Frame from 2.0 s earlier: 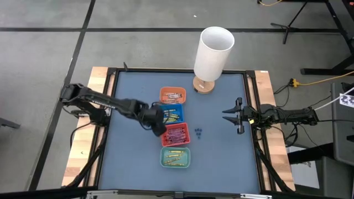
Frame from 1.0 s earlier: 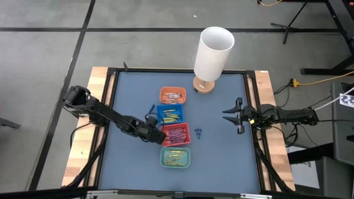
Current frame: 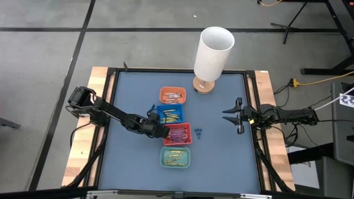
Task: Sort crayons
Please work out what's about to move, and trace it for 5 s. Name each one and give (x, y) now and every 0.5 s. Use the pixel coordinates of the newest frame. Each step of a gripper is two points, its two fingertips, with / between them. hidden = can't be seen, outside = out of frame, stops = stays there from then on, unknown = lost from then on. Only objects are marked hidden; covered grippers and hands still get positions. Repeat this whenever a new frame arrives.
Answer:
pale-wrapped crayon: (170, 137) (170, 137) (170, 137) (170, 137) (170, 137) hidden hidden (177, 99) stops
robot's left gripper: (163, 129)/(165, 129) (162, 129)/(164, 130) (161, 130)/(161, 130) (161, 130)/(161, 130) (160, 132)/(160, 132) (169, 118)/(169, 118) (173, 93)/(173, 93) (174, 92)/(175, 93) (175, 89)/(176, 92) (175, 90)/(175, 90) (160, 85)/(160, 85)

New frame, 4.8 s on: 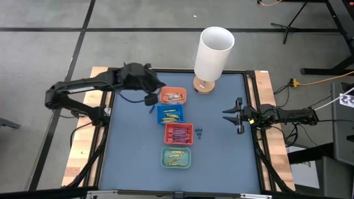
robot's left gripper: (167, 85)/(167, 85) (150, 93)/(150, 93) (142, 103)/(142, 103) (140, 104)/(140, 104) (140, 106)/(140, 106) (141, 112)/(141, 112) stops

